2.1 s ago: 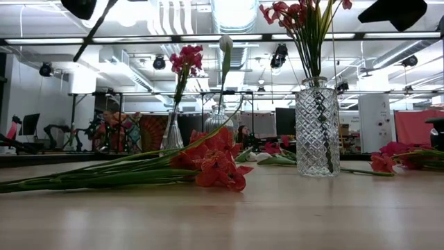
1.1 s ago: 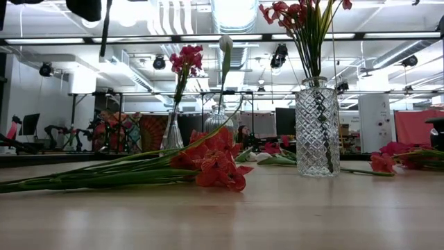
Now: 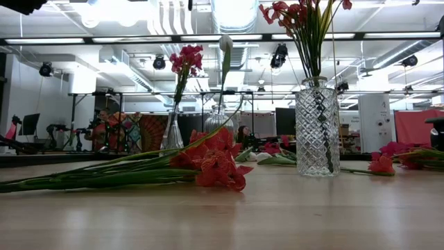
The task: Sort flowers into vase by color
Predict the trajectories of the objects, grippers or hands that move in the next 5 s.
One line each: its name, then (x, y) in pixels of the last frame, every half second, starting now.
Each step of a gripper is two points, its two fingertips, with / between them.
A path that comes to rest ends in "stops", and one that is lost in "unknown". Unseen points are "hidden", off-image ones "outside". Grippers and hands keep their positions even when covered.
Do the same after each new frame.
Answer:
red flower bunch with dark wrapped stem: (190, 2) (202, 2) (208, 3) (220, 3) (222, 4) (222, 4) (223, 6) hidden hidden hidden (389, 8)
robot's left gripper: outside outside outside outside outside outside outside outside outside (255, 3)/outside (278, 42)/(285, 23)

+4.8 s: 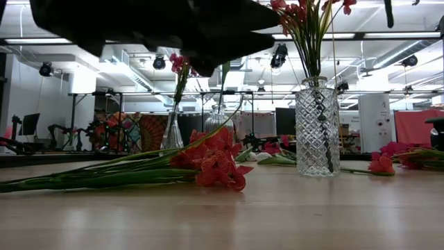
red flower bunch with dark wrapped stem: (388, 7) (396, 8) (416, 7) (404, 7) (400, 8) (398, 8) (395, 8) stops
robot's left gripper: (275, 36)/(281, 17) (268, 64)/(282, 47) (275, 86)/(295, 71) (291, 101)/(317, 90) (290, 106)/(315, 96) (301, 114)/(329, 105) (302, 111)/(329, 103) (304, 108)/(331, 98) stops

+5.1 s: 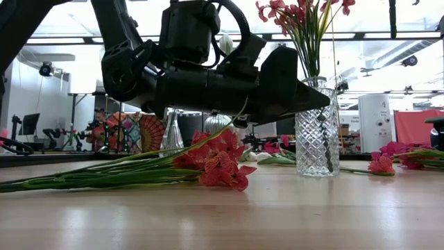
red flower bunch with dark wrapped stem: (392, 8) (361, 8) (328, 7) (314, 7) (315, 7) (318, 8) (318, 11) (319, 14) (320, 19) stops
robot's right gripper: outside outside outside outside outside (295, 2)/(295, 4) (296, 7)/(296, 9) (298, 16)/(299, 18) (300, 25)/(301, 27) (299, 22)/(299, 24) (300, 27)/(301, 28)

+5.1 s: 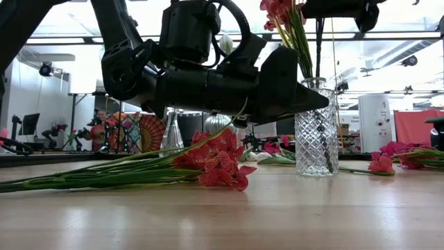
red flower bunch with dark wrapped stem: (320, 21) (319, 30) (319, 39) (317, 44) (316, 50) (315, 55) (315, 57) (315, 57) stops
robot's right gripper: (300, 28)/(301, 30) (301, 44)/(301, 46) (302, 50)/(303, 51) (302, 63)/(303, 64) (303, 71)/(303, 72) (302, 70)/(303, 71) (302, 68)/(304, 73) (301, 64)/(305, 72) (303, 64)/(305, 72) (308, 66)/(310, 75) (310, 68)/(312, 78)

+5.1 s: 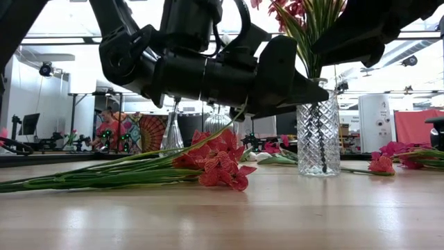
red flower bunch with dark wrapped stem: (317, 60) (318, 61) (319, 62) (319, 64) (320, 66) (320, 68) (320, 69) (321, 70) stops
robot's left gripper: (304, 102)/(327, 93) (304, 100)/(327, 91) (303, 97)/(325, 89) (302, 99)/(325, 92) (302, 100)/(325, 93) (302, 100)/(325, 93) (302, 101)/(324, 94) (300, 102)/(323, 96) (279, 95)/(293, 92) (209, 93)/(206, 93) (153, 87)/(143, 90)
robot's right gripper: (310, 68)/(312, 78) (313, 68)/(314, 78) (314, 69)/(315, 78) (319, 75)/(318, 82) (320, 76)/(319, 83) (322, 76)/(320, 84) (328, 82)/(326, 89) (346, 85)/(343, 90) (385, 99)/(380, 102) (396, 110)/(394, 113) outside

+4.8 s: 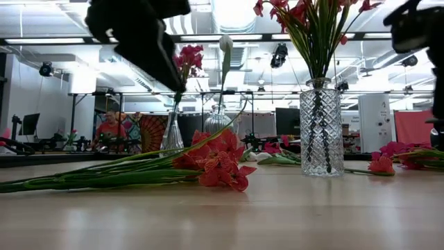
magenta flower bunch: (418, 156) (418, 156) (418, 156) (417, 156) (413, 152) (409, 143) (426, 115) hidden hidden hidden hidden
single red flower: (373, 166) (373, 166) (373, 166) (373, 166) (374, 166) (375, 166) (397, 169) stops
robot's left gripper: (179, 89)/(171, 89) (141, 76)/(128, 74) (142, 65)/(136, 55) (145, 61)/(142, 52) (147, 60)/(145, 51) (151, 54)/(150, 42) (154, 47)/(153, 33) (164, 8)/outside outside outside outside
robot's right gripper: (440, 131)/(443, 133) outside outside outside outside outside outside outside outside outside outside

